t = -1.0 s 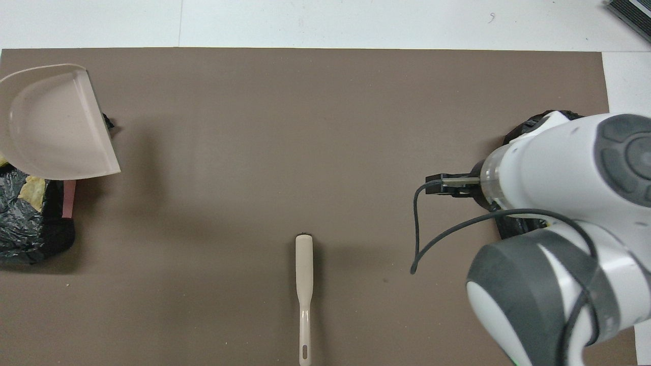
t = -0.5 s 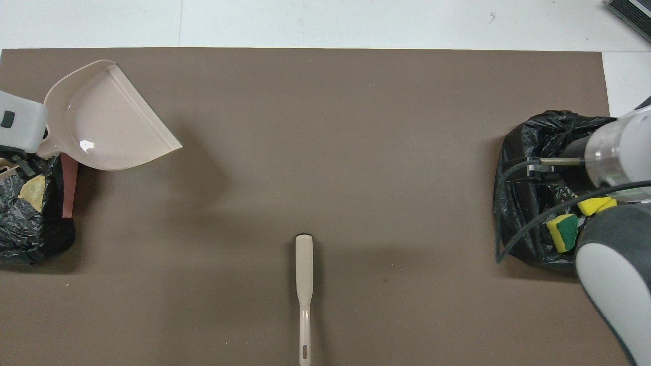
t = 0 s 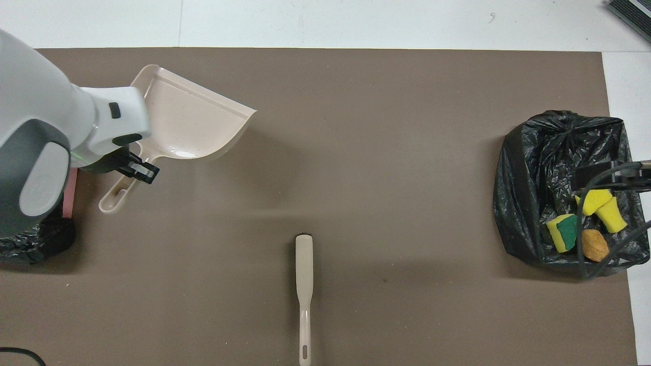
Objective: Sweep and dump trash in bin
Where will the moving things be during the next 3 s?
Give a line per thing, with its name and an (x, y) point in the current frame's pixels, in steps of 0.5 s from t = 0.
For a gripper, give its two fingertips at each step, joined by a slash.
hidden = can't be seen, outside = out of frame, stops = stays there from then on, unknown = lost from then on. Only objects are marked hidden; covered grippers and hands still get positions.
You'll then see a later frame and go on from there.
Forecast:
beige dustpan: (183, 125) (251, 132) (284, 146) (294, 153) stops
robot's left gripper: (142, 175)/(128, 168) (231, 181)/(216, 177) (279, 186)/(266, 184) (295, 183)/(272, 183) (227, 141)/(186, 147) (124, 141)/(79, 143) (76, 170)/(22, 171)

